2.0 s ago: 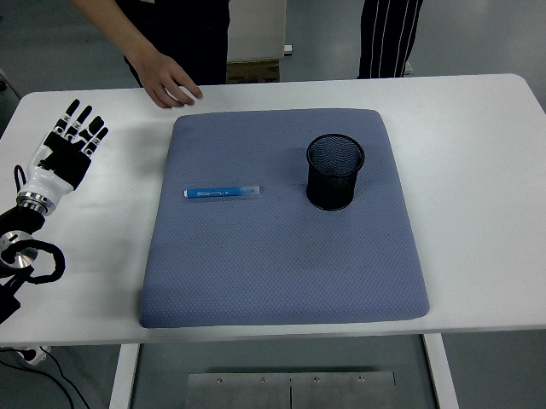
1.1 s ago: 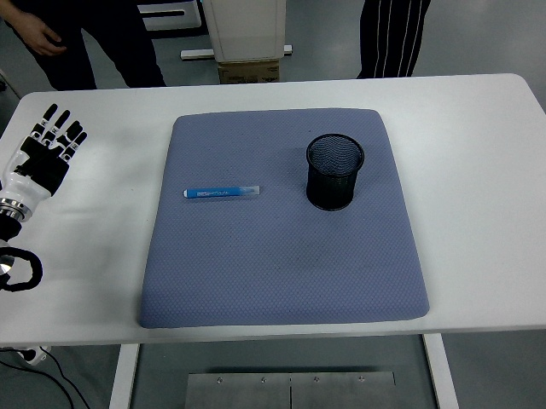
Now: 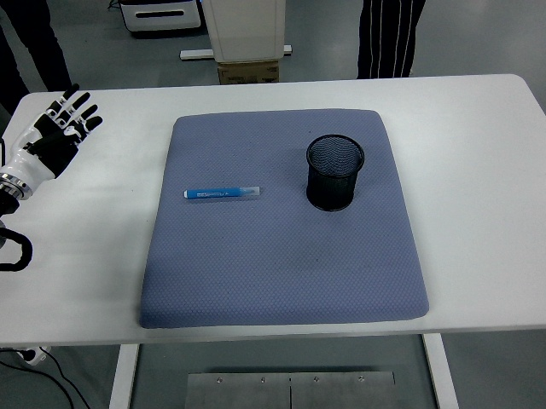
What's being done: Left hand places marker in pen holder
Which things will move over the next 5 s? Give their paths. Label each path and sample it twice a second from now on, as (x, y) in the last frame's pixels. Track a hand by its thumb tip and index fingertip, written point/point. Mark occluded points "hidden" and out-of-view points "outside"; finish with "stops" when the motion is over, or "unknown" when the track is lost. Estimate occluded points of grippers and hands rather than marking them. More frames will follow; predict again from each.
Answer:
black and white robot hand: (102, 119)/(96, 106) (156, 118)/(151, 101) (181, 167)/(186, 127) (208, 198)/(237, 142) (207, 206)/(240, 153) (209, 212)/(244, 161) (214, 214)/(245, 173) (221, 210)/(242, 187) (225, 206)/(240, 190) (226, 202)/(237, 191) (225, 201)/(233, 194)
human hand on the left: outside outside outside (22, 46)/(26, 57) (33, 52)/(31, 62) stops

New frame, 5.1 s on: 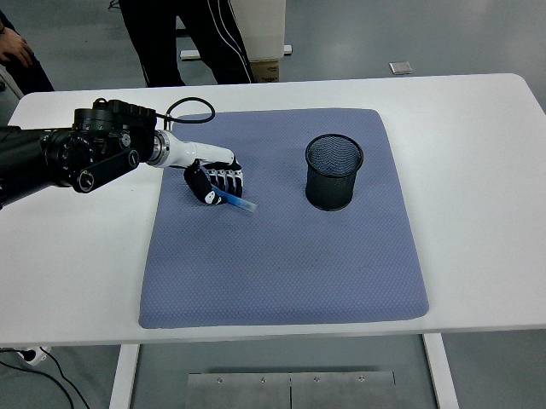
blue marker: (224, 195) (228, 187) (238, 170) (260, 140) (300, 117) (347, 126) (359, 126) (362, 118) (347, 160) (340, 167) (340, 167)
black and white robot hand: (224, 201)/(232, 194) (224, 194)/(233, 191) (236, 178)/(244, 174) (260, 146)/(266, 142) (299, 123)/(304, 116) (344, 132)/(348, 121) (356, 133)/(358, 123) (356, 125)/(361, 129) (355, 129)/(355, 115) (296, 74)/(290, 49) (194, 91)/(180, 73)

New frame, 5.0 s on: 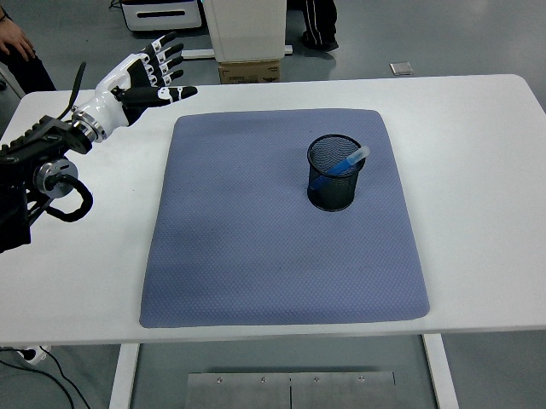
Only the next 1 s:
black and white robot hand: (197, 90)/(183, 72) (126, 99)/(114, 95) (89, 126)/(77, 124)

